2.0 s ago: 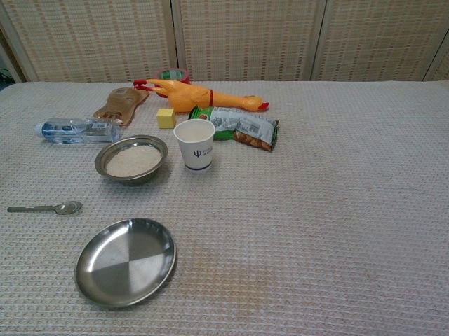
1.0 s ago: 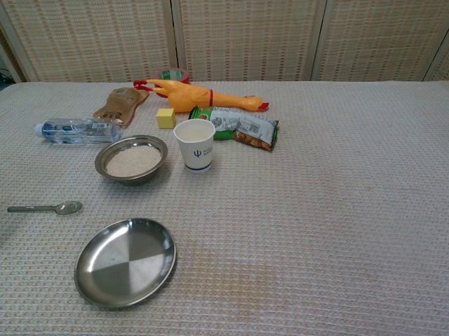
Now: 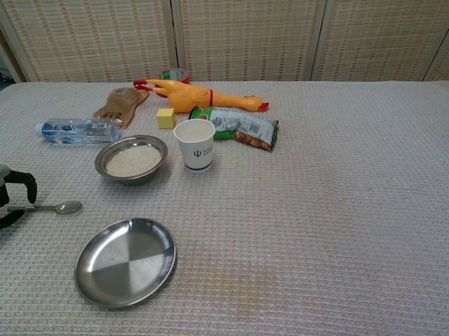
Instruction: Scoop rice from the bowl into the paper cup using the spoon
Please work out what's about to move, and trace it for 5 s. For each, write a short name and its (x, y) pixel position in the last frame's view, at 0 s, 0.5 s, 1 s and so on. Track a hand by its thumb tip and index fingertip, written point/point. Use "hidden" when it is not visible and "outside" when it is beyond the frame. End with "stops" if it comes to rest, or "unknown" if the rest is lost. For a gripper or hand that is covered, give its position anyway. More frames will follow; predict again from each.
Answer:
clear plastic spoon: (49, 208) (49, 208) (49, 208) (47, 211) (39, 204) (42, 169) (72, 147) (94, 140) (105, 147) (109, 155) (114, 160)
five-fingered robot hand: (23, 211)/(32, 202) (24, 211)/(30, 205) (25, 212)/(30, 206) (26, 213)/(29, 207) (16, 205)/(21, 200) (18, 167)/(23, 162) (46, 142)/(51, 137) (69, 133)/(73, 128) (83, 138)/(88, 132) (88, 149)/(94, 142) (93, 153)/(99, 146)

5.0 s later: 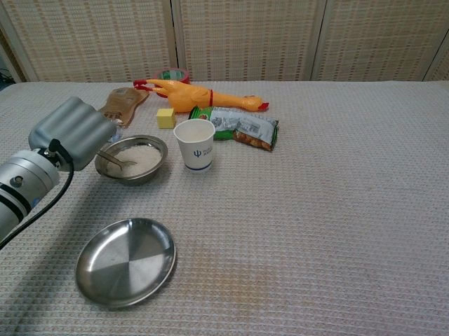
clear plastic spoon: (114, 160) (108, 155) (93, 145) (108, 133) (138, 115) (161, 116) (173, 121) (178, 121) stops
five-fingered robot hand: (93, 153)/(99, 146) (83, 148)/(87, 144) (66, 144)/(70, 139) (82, 134)/(86, 129) (111, 115)/(114, 110) (133, 114)/(135, 109) (145, 116)/(148, 110) (152, 113)/(156, 107) (152, 111)/(156, 105) (153, 107)/(158, 101) (158, 105)/(163, 99)

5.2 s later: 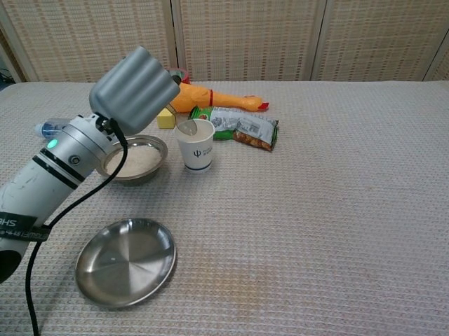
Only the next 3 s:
clear plastic spoon: (177, 118) (171, 97) (155, 160) (135, 251) stops
five-fingered robot hand: (160, 104)/(166, 98) (147, 87)/(153, 81) (125, 152)/(130, 145) (112, 240)/(118, 234) (112, 242)/(138, 217) (75, 211)/(109, 166) outside

